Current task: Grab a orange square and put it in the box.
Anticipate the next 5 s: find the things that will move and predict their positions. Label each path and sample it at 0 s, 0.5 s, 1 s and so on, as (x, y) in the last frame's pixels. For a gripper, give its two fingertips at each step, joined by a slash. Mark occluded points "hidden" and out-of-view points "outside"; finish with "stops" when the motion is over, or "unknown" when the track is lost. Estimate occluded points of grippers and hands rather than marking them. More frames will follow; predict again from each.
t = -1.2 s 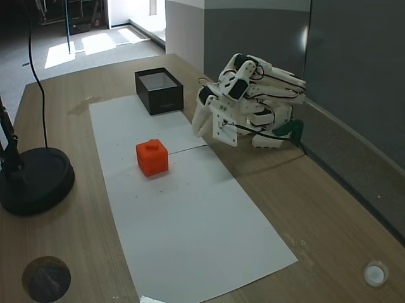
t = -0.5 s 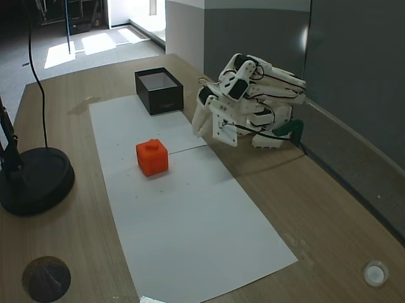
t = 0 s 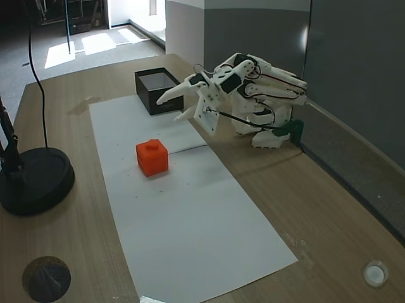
orange cube: (152, 157) (152, 157) (152, 157) (152, 150) (147, 105) (149, 55) (162, 70) (158, 77) (155, 84) stops
white robot gripper: (158, 103)/(175, 120) (149, 123)/(171, 133) (140, 143)/(167, 147) (136, 148)/(164, 148) (136, 104)/(157, 106) (140, 50)/(156, 57) (152, 64)/(167, 69) (153, 60)/(164, 64) (155, 56)/(161, 59) (208, 32)/(210, 37) (209, 32)/(209, 36)

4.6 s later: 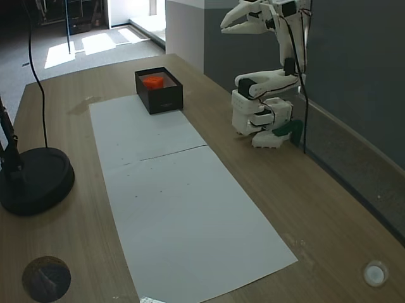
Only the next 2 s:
white robot gripper: (221, 27)/(222, 32) (206, 33)/(206, 37) (189, 95)/(191, 99) (191, 130)/(194, 133) (196, 137)/(200, 140)

